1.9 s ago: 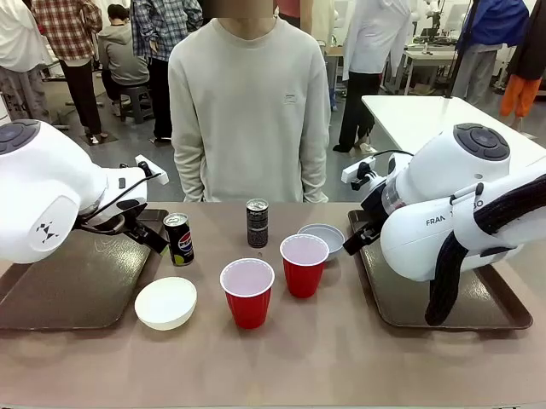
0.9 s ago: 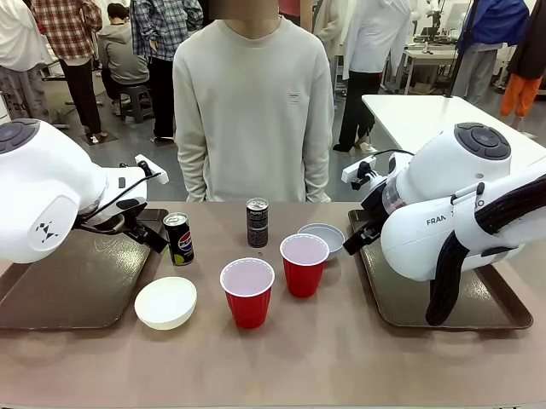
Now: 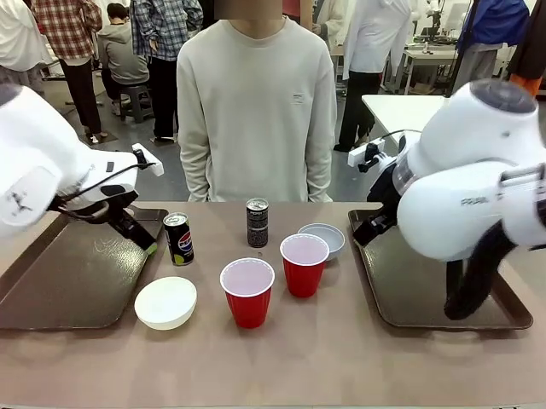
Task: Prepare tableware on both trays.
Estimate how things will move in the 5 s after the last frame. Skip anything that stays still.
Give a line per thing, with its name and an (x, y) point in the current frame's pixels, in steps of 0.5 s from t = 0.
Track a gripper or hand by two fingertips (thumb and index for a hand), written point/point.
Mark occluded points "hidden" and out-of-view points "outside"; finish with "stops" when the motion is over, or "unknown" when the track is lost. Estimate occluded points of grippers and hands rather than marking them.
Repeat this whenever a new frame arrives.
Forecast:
red plastic cup: (247, 292) (247, 292) (247, 292) (247, 292) (247, 292) (247, 292) (247, 292) (247, 292) (243, 264) (235, 216) (301, 215)
hand on the right: outside outside outside outside outside outside (293, 167)/(294, 174) (255, 193)/(264, 200) (237, 198)/(251, 214) (238, 183)/(254, 216) (296, 190)/(323, 210)
robot's left gripper: (153, 250)/(127, 228) (110, 261)/(91, 234) (115, 248)/(96, 233) (72, 213)/(68, 229) (15, 221)/(11, 245) (3, 222)/outside (4, 221)/outside (4, 221)/outside (25, 218)/(13, 236) (84, 227)/(55, 222) (152, 278)/(124, 256)
robot's right gripper: (389, 223)/(358, 243) (424, 242)/(388, 264) (415, 223)/(382, 237) (444, 215)/(431, 204) (489, 258)/(482, 239) (521, 259)/(512, 238) (518, 263)/(509, 242) stops

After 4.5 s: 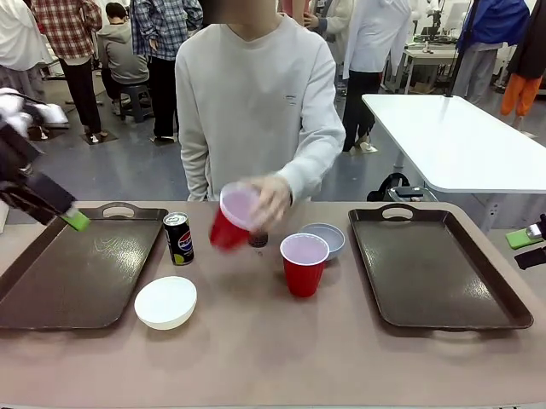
red plastic cup: (235, 216) (301, 215) (366, 214) (432, 212) (432, 217) (433, 222) stops
white bowl: (165, 303) (165, 303) (165, 303) (165, 303) (166, 307) (166, 311) (164, 306) (164, 267) (167, 257) (123, 243) (78, 228)
hand on the right: (238, 183)/(254, 216) (296, 190)/(323, 210) (353, 196)/(392, 204) (411, 203)/(462, 199) outside outside outside outside outside outside outside
robot's left gripper: (84, 227)/(55, 222) (152, 278)/(124, 256) (156, 284)/(128, 261) (157, 308)/(136, 292) (159, 311)/(146, 301) (156, 310)/(151, 307) (146, 302)/(145, 301) (143, 266)/(141, 266) (144, 261)/(142, 260) (113, 247)/(111, 247) (54, 232)/(52, 232)

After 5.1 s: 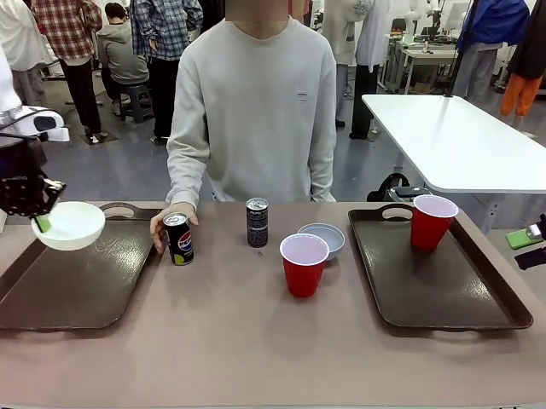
black Pepsi can: (179, 239) (180, 239) (122, 223) (97, 227) stops
white bowl: (68, 226) (58, 222) (51, 228) (10, 251) (22, 260) (49, 265) (76, 271) (82, 281) (81, 286) stops
hand on the left: (197, 223)/(154, 235) (196, 229)/(171, 237) (136, 216)/(113, 221) (114, 223)/(77, 229) outside outside outside outside outside outside outside
robot's left gripper: (44, 229)/(42, 229) (33, 225)/(31, 225) (33, 228)/(31, 228) outside outside (36, 272)/(34, 271) (61, 273)/(59, 273) (67, 287)/(54, 286) (73, 273)/(40, 272) (67, 251)/(28, 249) (68, 225)/(31, 233)

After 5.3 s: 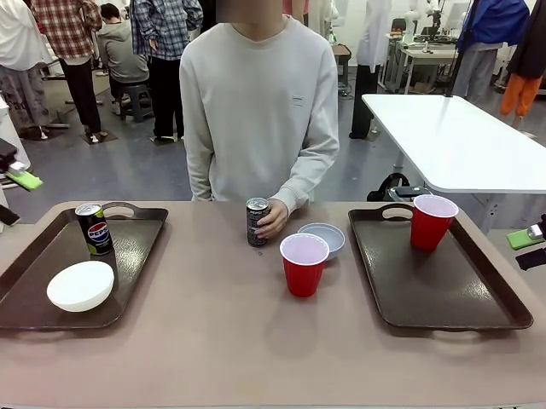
black Pepsi can: (258, 222) (274, 189) (371, 215) (393, 227) stops
hand on the right: (253, 207)/(258, 222) (271, 173)/(276, 187) (359, 210)/(388, 210) (372, 220)/(403, 212) outside outside outside outside outside outside outside
robot's left gripper: (41, 192)/(21, 223) (24, 179)/(13, 222) (40, 176)/(27, 218) stops
robot's right gripper: (519, 264)/(509, 243) (519, 264)/(509, 243) (519, 264)/(509, 243) (520, 261)/(509, 241) (500, 228)/(469, 225) (488, 234)/(453, 245) (490, 234)/(455, 243) (483, 228)/(448, 238) (403, 194)/(361, 201) (368, 195)/(327, 197) (414, 217)/(370, 221)

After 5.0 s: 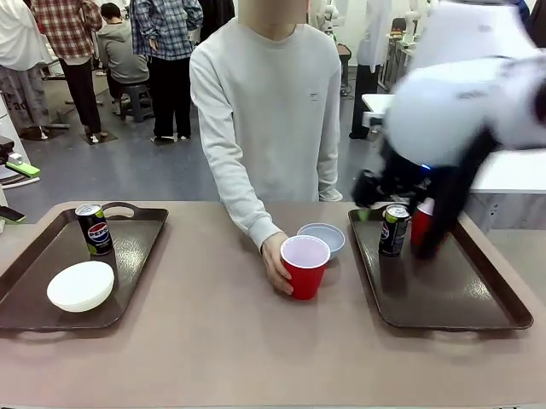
red plastic cup: (305, 267) (273, 182) (243, 89) (183, 158) (133, 214) stops
light blue bowl: (321, 242) (321, 242) (321, 242) (321, 242) (321, 242) (321, 242) (320, 242) (319, 243) (319, 243) (319, 243) (323, 219)
hand on the left: (300, 245)/(290, 278) (261, 180)/(273, 205) (224, 102)/(264, 108) (184, 165)/(182, 169) (142, 198)/(116, 202) (123, 180)/(114, 187) outside outside outside outside outside
robot's right gripper: (414, 217)/(370, 221) (454, 247)/(407, 247) (443, 247)/(398, 246) (387, 232)/(345, 230) (359, 218)/(322, 219) (355, 220)/(318, 220) (345, 232)/(316, 232) (342, 238)/(323, 239) (342, 234)/(330, 235) (338, 238)/(335, 238) (341, 220)/(340, 220)

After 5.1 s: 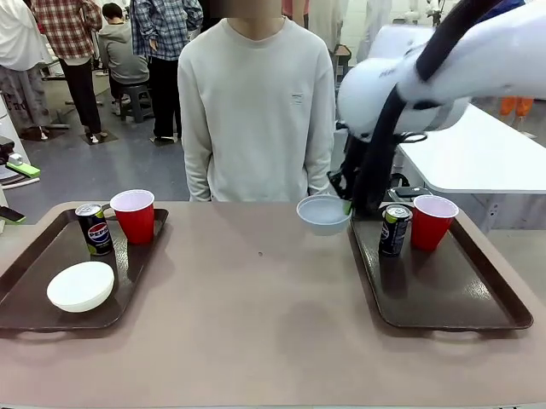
light blue bowl: (324, 215) (369, 220) (399, 241) (399, 246) (402, 259) (404, 272) (405, 277) stops
robot's right gripper: (347, 214)/(345, 214) (396, 215)/(394, 215) (426, 238)/(425, 238) (422, 237)/(420, 237) (423, 255)/(422, 255) (427, 267)/(421, 268) (443, 255)/(418, 260) (472, 228)/(434, 233) (474, 228)/(432, 233) (474, 228)/(431, 234) (477, 243)/(435, 233)

